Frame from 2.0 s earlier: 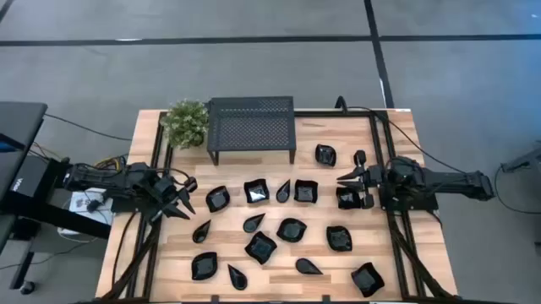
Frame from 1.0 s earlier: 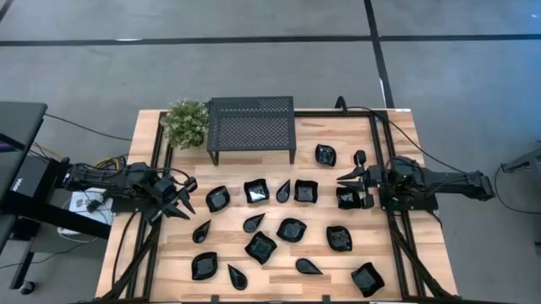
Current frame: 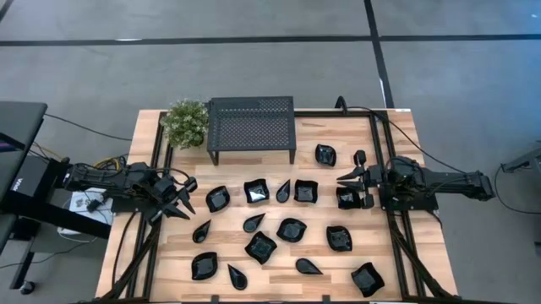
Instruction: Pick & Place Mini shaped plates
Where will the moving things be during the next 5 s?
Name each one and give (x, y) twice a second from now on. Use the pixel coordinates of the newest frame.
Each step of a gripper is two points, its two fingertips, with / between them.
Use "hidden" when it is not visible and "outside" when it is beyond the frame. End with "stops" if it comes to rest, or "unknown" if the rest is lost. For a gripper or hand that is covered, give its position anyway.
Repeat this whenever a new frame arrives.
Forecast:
robot's left gripper: (195, 214)/(190, 218) (195, 214)/(190, 218) (195, 214)/(190, 218) (195, 214)/(190, 218) (195, 214)/(190, 218) (202, 194)/(199, 200) (222, 193)/(220, 199) (232, 199)/(230, 205) (231, 214)/(229, 219) (232, 211)/(230, 217) (237, 196)/(236, 207)
robot's right gripper: (337, 182)/(336, 180) (337, 182)/(336, 180) (337, 182)/(336, 180) (337, 182)/(336, 180) (337, 182)/(336, 180) (337, 182)/(336, 180) (337, 182)/(336, 180) (337, 182)/(336, 180) (337, 182)/(336, 180) (337, 182)/(337, 180) (342, 167)/(342, 165)

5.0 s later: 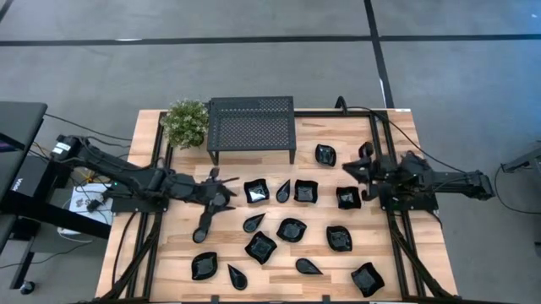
black square mini plate: (306, 191) (306, 191) (306, 191) (306, 191) (306, 191) (301, 189) (289, 184) (278, 179) (273, 164) (278, 133) (276, 133)
robot's left gripper: (237, 196)/(236, 207) (239, 189)/(238, 199) (240, 185)/(240, 196) stops
robot's right gripper: (342, 167)/(342, 165) (338, 173)/(337, 165) (300, 197)/(300, 189) (298, 203)/(299, 196) (300, 204)/(301, 198) (302, 205)/(303, 201) (298, 207)/(298, 207) (280, 204)/(280, 204) (268, 164)/(268, 164) (272, 138)/(272, 136) (274, 138)/(274, 134)

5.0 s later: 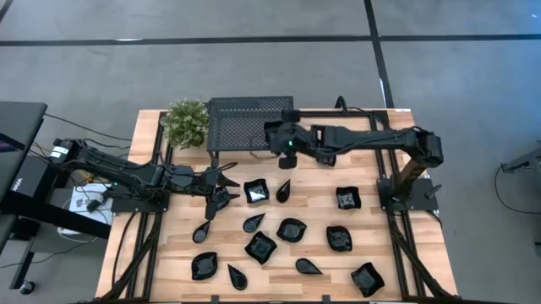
black square mini plate: (348, 198) (348, 198) (348, 196) (348, 195) (350, 190) (349, 189) (350, 190) (340, 191) (287, 149) (282, 128) (280, 126)
robot's right gripper: (274, 138)/(274, 134) (306, 178)/(306, 172) (338, 217)/(339, 211) (342, 219)/(345, 210) (340, 208)/(342, 201) (336, 212)/(339, 204) (339, 208)/(341, 205) (326, 210)/(326, 210) (281, 160)/(281, 159) (275, 132)/(276, 132) (273, 137)/(273, 137)

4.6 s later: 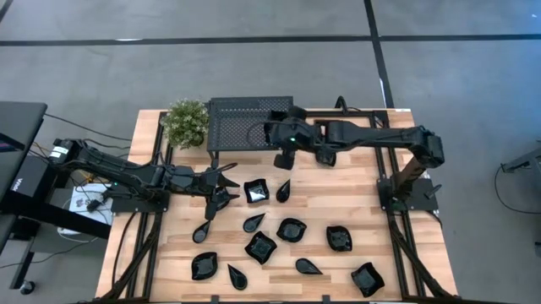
black square mini plate: (256, 191) (256, 191) (256, 191) (256, 191) (256, 191) (256, 191) (257, 191) (259, 191) (262, 185) (269, 159) (278, 130)
robot's right gripper: (274, 136)/(274, 135) (273, 137)/(273, 136) (269, 140)/(270, 137) (266, 187)/(265, 183) (262, 204)/(262, 195) (260, 210)/(260, 203) (260, 202)/(260, 196) (262, 200)/(262, 198) (259, 201)/(259, 201) (270, 163)/(270, 163) (277, 139)/(277, 138)

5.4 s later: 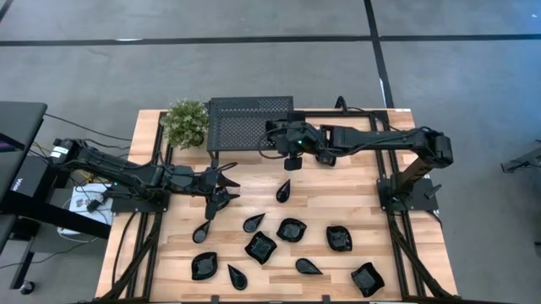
black square mini plate: (260, 247) (260, 247) (260, 247) (260, 247) (260, 247) (260, 247) (260, 246) (260, 242) (261, 239) (259, 232) (256, 228)
robot's left gripper: (240, 186)/(240, 195) (240, 186)/(240, 195) (241, 186)/(240, 195) (240, 197)/(238, 206) (246, 240)/(240, 248) (247, 259)/(240, 266) (249, 254)/(244, 261) (252, 248)/(248, 254) (252, 249)/(252, 249) (245, 239)/(245, 239) (244, 238)/(244, 238)
robot's right gripper: (277, 139)/(278, 135) (277, 147)/(277, 140) (282, 143)/(282, 135) (271, 182)/(272, 173) (296, 208)/(298, 200) (287, 211)/(288, 203) (288, 213)/(288, 205) (288, 213)/(288, 205) (286, 213)/(287, 205) (270, 232)/(267, 224) (258, 238)/(255, 231)

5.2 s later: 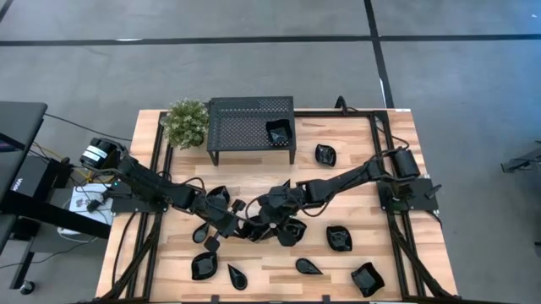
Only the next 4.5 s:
black square mini plate: (255, 228) (255, 226) (255, 224) (257, 215) (267, 177) (277, 139) (281, 124) (278, 127) stops
robot's left gripper: (244, 238)/(244, 238) (245, 238)/(245, 238) (249, 233)/(247, 235) (252, 225)/(250, 231) (236, 205)/(234, 212) stops
robot's right gripper: (261, 240)/(257, 233) (260, 239)/(258, 235) (259, 236)/(259, 235) (257, 232)/(257, 232) (261, 195)/(261, 195) (274, 134)/(275, 133) (272, 133)/(272, 132) (271, 135)/(271, 134) (274, 138)/(275, 133) (273, 165)/(273, 156)

